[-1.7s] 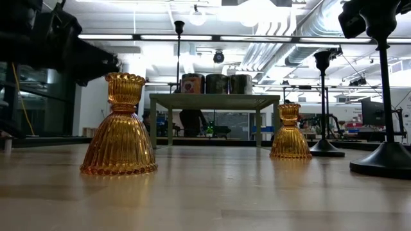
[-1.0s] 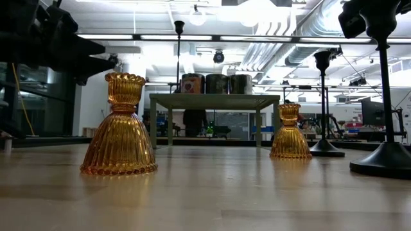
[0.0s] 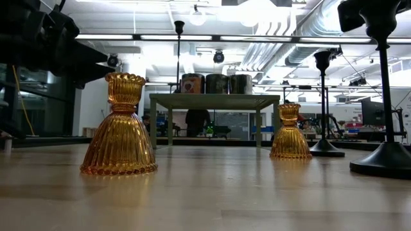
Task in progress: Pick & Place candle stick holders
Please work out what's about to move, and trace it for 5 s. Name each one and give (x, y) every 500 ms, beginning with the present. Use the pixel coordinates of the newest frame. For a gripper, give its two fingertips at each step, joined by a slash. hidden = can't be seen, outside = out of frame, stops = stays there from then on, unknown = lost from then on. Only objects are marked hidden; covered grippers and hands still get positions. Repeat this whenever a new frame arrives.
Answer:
black metal candlestick holder: (326, 105) (326, 105) (326, 105) (326, 105) (326, 105) (326, 105) (326, 105) (326, 102) (325, 87) (319, 69) (283, 41)
robot's right gripper: (339, 9)/(339, 9) (340, 11)/(340, 11) (344, 53)/(344, 53) (360, 58)/(361, 70) (345, 71)/(339, 87) (327, 83)/(326, 91) (314, 83)/(315, 90) (313, 88)/(314, 90) (313, 86)/(313, 87) (311, 54)/(311, 54) (272, 24)/(272, 24)

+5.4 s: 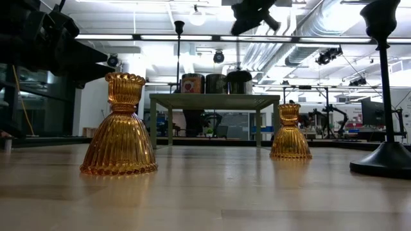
black metal candlestick holder: (238, 45) (221, 56) (214, 61) stops
robot's right gripper: (233, 34)/(233, 34) (211, 46)/(211, 46) (211, 51)/(211, 51) (210, 55)/(211, 55) (210, 56)/(211, 56) (210, 56)/(210, 56) (210, 57)/(210, 57) (209, 57)/(210, 57) (209, 57)/(211, 58) (206, 56)/(214, 59) (208, 56)/(219, 60)

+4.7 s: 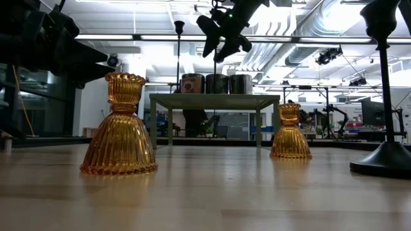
black metal candlestick holder: (387, 88) (387, 88) (387, 88) (387, 88) (387, 88) (387, 88) (388, 87) (395, 84) (392, 86) (366, 51) (311, 16)
robot's right gripper: (205, 56)/(216, 59) (210, 50)/(222, 55) (253, 19)/(262, 30) (372, 1)/(367, 27) outside outside/(389, 96) (379, 63)/(352, 85) (380, 65)/(368, 74) (376, 70)/(374, 72) (341, 39)/(341, 40) outside

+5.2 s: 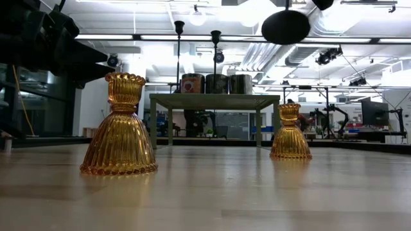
black metal candlestick holder: (286, 3) (274, 26) (262, 49) (255, 64) (255, 67) (254, 69) stops
robot's right gripper: outside (262, 25)/(262, 25) (253, 47)/(253, 47) (249, 64)/(249, 64) (252, 68)/(252, 68) (250, 72)/(250, 72) (249, 71)/(249, 71) (248, 71)/(249, 72) (246, 70)/(253, 71) (252, 62)/(263, 66) (287, 63)/(292, 71)

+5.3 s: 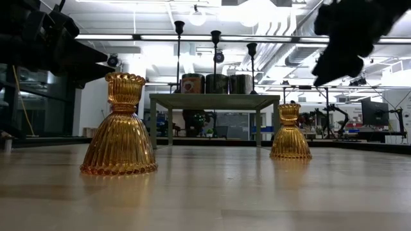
amber glass candlestick holder: (290, 132) (290, 132) (290, 132) (290, 132) (290, 132) (290, 132) (290, 132) (291, 131) (288, 128) (279, 119) (266, 90)
robot's right gripper: (312, 74)/(313, 84) (325, 109)/(322, 119) (305, 119)/(306, 127) (290, 127)/(293, 131) (277, 128)/(283, 130) (276, 124)/(282, 126) (277, 125)/(281, 126) (277, 125)/(281, 126) (278, 125)/(280, 125) (270, 119)/(273, 119) (251, 81)/(255, 84)

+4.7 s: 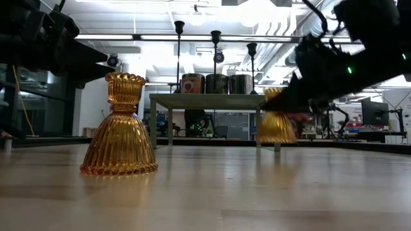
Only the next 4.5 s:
amber glass candlestick holder: (276, 116) (259, 73) (255, 69) (253, 73) (252, 78) (253, 79) (252, 79) stops
robot's right gripper: (262, 108)/(265, 110) (249, 67)/(254, 70) (246, 63)/(252, 65) (248, 68)/(254, 70) (245, 74)/(251, 76) (244, 77)/(251, 79) (243, 76)/(250, 78) (242, 77)/(249, 78) stops

